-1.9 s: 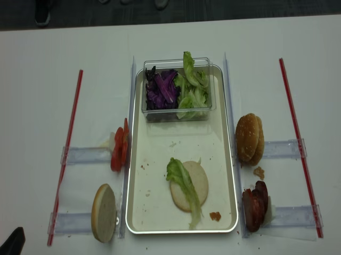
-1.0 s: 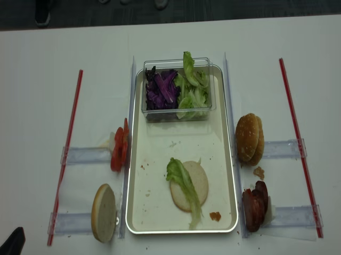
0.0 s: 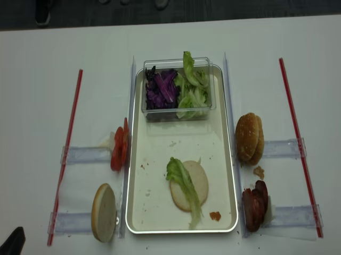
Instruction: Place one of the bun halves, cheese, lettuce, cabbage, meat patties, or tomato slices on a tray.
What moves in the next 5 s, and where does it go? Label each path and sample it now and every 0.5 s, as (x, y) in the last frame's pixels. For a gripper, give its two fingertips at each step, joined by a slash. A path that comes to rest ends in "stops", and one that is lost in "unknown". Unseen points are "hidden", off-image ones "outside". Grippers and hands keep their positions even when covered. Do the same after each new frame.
right gripper: outside outside outside outside (319, 199)/(338, 198) (308, 200)/(327, 198) (291, 201)/(309, 199) (273, 203)/(291, 201) (254, 203)/(273, 202) (240, 203)/(259, 202) (241, 202)/(260, 201)

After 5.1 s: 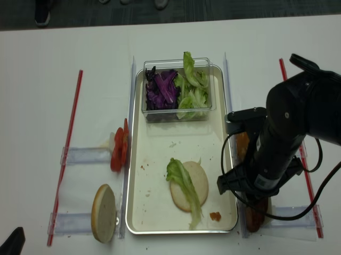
round pink meat slice: (250, 210) (250, 210) (250, 210) (250, 210) (250, 210) (250, 210) (249, 210) (246, 203) (244, 188) (244, 178) (229, 177)
right gripper: (241, 202)/(261, 201) (242, 202)/(260, 201) (244, 205)/(258, 204) (247, 207)/(254, 207) (249, 208)/(252, 208) (249, 206)/(252, 206) (250, 205)/(253, 205) (248, 199)/(251, 199) (247, 185)/(251, 184) (247, 176)/(251, 176) (230, 175)/(233, 175)

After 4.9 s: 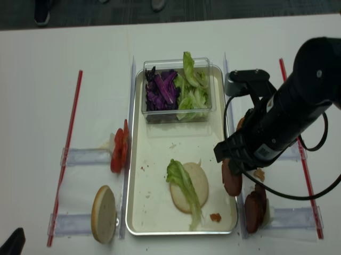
round pink meat slice: (232, 176) (216, 178) (203, 170) (194, 171) (190, 174) (188, 173) (187, 175) (186, 181) (186, 179) (187, 180) (188, 182)
right gripper: (233, 175)/(236, 174) (216, 176)/(219, 177) (204, 166)/(207, 168) (195, 166)/(198, 168) (191, 169)/(194, 171) (189, 168)/(192, 171) (188, 170)/(191, 173) (187, 175)/(190, 177) (188, 173)/(190, 176) (187, 175)/(190, 177) (186, 175)/(195, 178)

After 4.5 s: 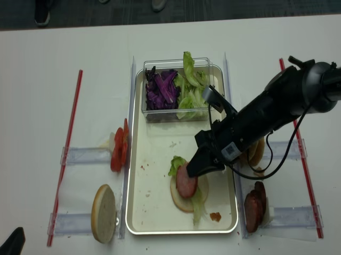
round pink meat slice: (186, 180) (188, 182) (190, 183) (192, 184) stops
right gripper: (188, 175)/(190, 177) (186, 175)/(195, 178) (185, 175)/(199, 178) (185, 168)/(201, 172) (185, 153)/(200, 157) (184, 138)/(200, 143) (198, 131)/(216, 132) (221, 128)/(239, 127) (242, 126)/(261, 123) (246, 125)/(265, 122) (274, 112)/(294, 110)

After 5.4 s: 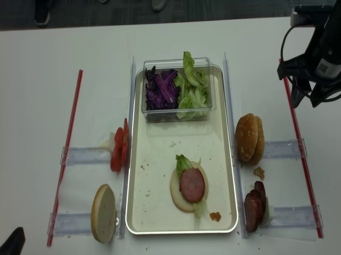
right gripper: (294, 108)/(314, 107) (301, 130)/(322, 129) (308, 151)/(330, 151) (314, 180)/(336, 180) (317, 216)/(339, 215) (323, 240)/(340, 239) outside outside outside outside outside

